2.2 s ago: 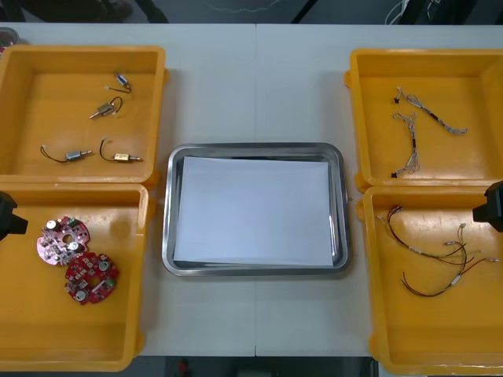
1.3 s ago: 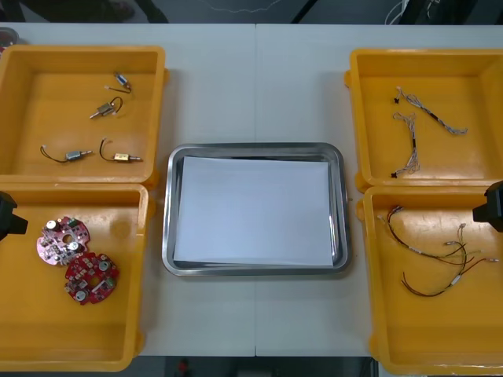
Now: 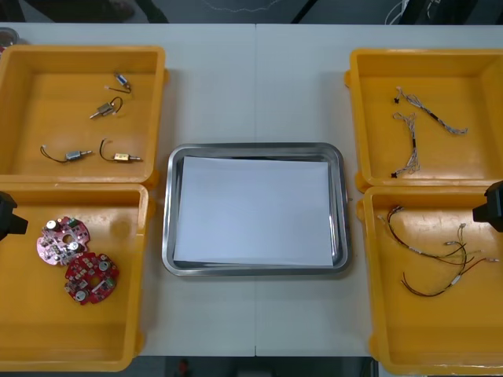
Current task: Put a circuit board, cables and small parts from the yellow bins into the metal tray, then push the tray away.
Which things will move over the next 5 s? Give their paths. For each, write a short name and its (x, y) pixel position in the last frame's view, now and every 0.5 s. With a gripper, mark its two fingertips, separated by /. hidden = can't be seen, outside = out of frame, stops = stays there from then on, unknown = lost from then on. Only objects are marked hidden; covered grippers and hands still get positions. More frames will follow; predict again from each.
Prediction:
round red circuit board: (63, 241) (63, 241) (63, 241) (63, 241) (63, 241) (63, 241) (63, 241) (63, 241) (63, 241) (59, 247) (46, 242)
multicoloured wire harness: (451, 268) (451, 268) (451, 268) (451, 268) (451, 268) (451, 268) (451, 268) (451, 268) (451, 268) (450, 266) (461, 263)
robot's left gripper: (22, 229)/outside (22, 229)/outside (22, 229)/outside (21, 232)/outside (36, 237)/(6, 238) (64, 232)/(36, 231) (87, 232)/(61, 230) (91, 242)/(66, 239) (92, 246)/(66, 242) (82, 244)/(75, 243) (76, 239)/(68, 238)
robot's right gripper: (475, 217)/outside (475, 217)/outside (475, 217)/outside (475, 218)/outside (491, 229)/outside (487, 254)/outside (469, 261)/(492, 286) (453, 264)/(472, 288) (436, 270)/(453, 293) (439, 278)/(447, 288) (455, 281)/(455, 282)

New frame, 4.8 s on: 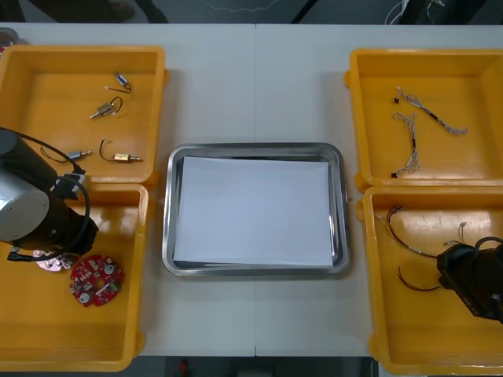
round red circuit board: (58, 247) (28, 235) (32, 208) (90, 178) (150, 186) (178, 215) (194, 225) (204, 227) stops
multicoloured wire harness: (448, 263) (481, 262) (499, 250) (501, 224) (499, 222) (489, 225) (472, 225) (472, 226) (472, 226) (433, 225) (393, 225)
robot's left gripper: (81, 244)/(74, 243) (52, 230)/(44, 229) (53, 202)/(44, 201) (108, 178)/(100, 174) (186, 190)/(179, 184) (199, 223)/(194, 217) (215, 233)/(209, 227) (223, 236)/(218, 231) (230, 240)/(213, 224) (229, 230)/(208, 213) (178, 168)/(151, 158)
robot's right gripper: (443, 283)/(443, 283) (488, 274)/(488, 275) outside outside outside outside (486, 225)/(486, 225) (485, 225)/(486, 224) (485, 225)/(486, 224) (481, 226)/(482, 226) (434, 221)/(434, 220)

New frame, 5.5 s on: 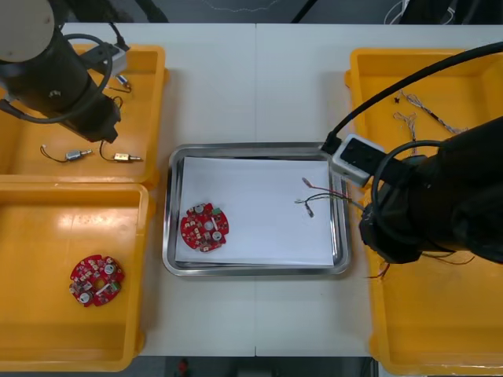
multicoloured wire harness: (353, 224) (310, 234) (296, 240) (281, 240) (280, 235) stops
small metal motor with wire: (68, 156) (68, 156) (68, 156) (68, 156) hidden (70, 155) (74, 151) (77, 148) hidden hidden hidden
robot's left gripper: (113, 140)/(89, 127) (79, 128)/(59, 114) (72, 135)/(52, 123) (80, 156)/(61, 144) (86, 163)/(73, 154) (79, 160)/(74, 156) (73, 151)/(66, 147) (100, 150)/(93, 147) (158, 160)/(149, 160) (188, 184)/(181, 182) (198, 188)/(191, 187)
robot's right gripper: (368, 215)/(368, 214) (321, 220)/(321, 219) (302, 225)/(302, 224) (291, 232)/(291, 231) (298, 242)/(297, 217) (311, 233)/(311, 207) (319, 203)/(324, 173) (341, 164)/(361, 136) (420, 129)/(450, 108) (499, 106)/outside outside

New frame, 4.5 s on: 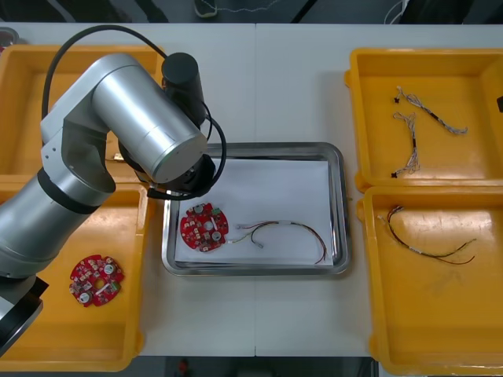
robot's left gripper: (188, 184)/(181, 182) (198, 188)/(191, 187) (209, 189)/(186, 184) (200, 177)/(175, 174) (151, 135)/(123, 136) (113, 122)/(89, 116) (110, 115)/(90, 104) (122, 113)/(102, 103) (121, 112)/(102, 102) (114, 116)/(95, 104) (107, 111)/(100, 107)
robot's right gripper: (499, 106)/outside outside outside (501, 118)/outside (493, 103)/outside (473, 96)/(498, 91) (451, 104)/(474, 98) (437, 114)/(459, 110) (431, 121)/(452, 117) (426, 130)/(446, 126) (428, 132)/(448, 128)

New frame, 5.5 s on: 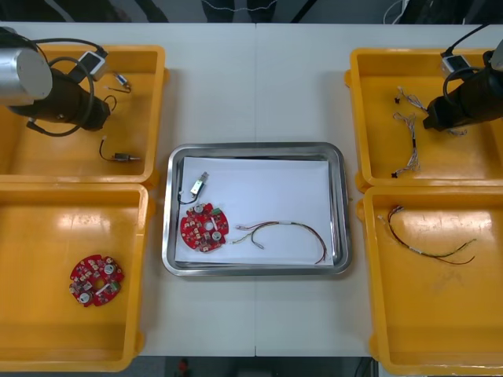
small metal motor with wire: (101, 108) (95, 105) (95, 103) (89, 114) (84, 122) (86, 121) stops
grey cable bundle: (430, 113) (428, 113) (439, 105) (453, 84) (455, 73) (410, 103) (364, 132) (339, 163) (309, 165) (289, 175) (282, 182)
robot's left gripper: (105, 116)/(99, 113) (96, 113)/(90, 110) (94, 112)/(88, 110) (89, 120)/(82, 118) (81, 133)/(73, 130) (87, 132)/(79, 130) (86, 132)/(78, 129) stops
robot's right gripper: (424, 127)/(444, 123) (430, 124)/(431, 124) (443, 114)/(444, 114) (464, 94)/(465, 94) (462, 68)/(463, 68) (431, 90)/(432, 90) (378, 130)/(379, 130) (350, 168)/(350, 167) (314, 159)/(314, 159) (293, 173)/(293, 173) (290, 179)/(290, 179)

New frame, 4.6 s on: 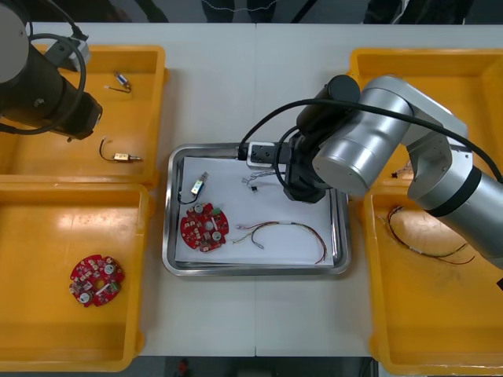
small metal motor with wire: (86, 117) (86, 117) (86, 117) (86, 117) (92, 116) (100, 115) hidden hidden hidden hidden hidden
robot's left gripper: (83, 129)/(75, 127) (83, 129)/(75, 127) (83, 129)/(75, 127) (83, 129)/(75, 127) (86, 129)/(78, 127) (122, 133)/(114, 132) (197, 152)/(189, 150) (226, 172)/(220, 170) (228, 181)/(222, 179) (235, 183)/(212, 175) (214, 163)/(187, 159)
robot's right gripper: (292, 175)/(292, 175) (290, 181)/(290, 180) (289, 183)/(289, 182) (293, 199)/(294, 174) (317, 188)/(322, 162) (323, 138)/(344, 117) (373, 141)/(401, 131) (440, 176)/(470, 175) (486, 214)/outside (492, 229)/outside (493, 228)/outside

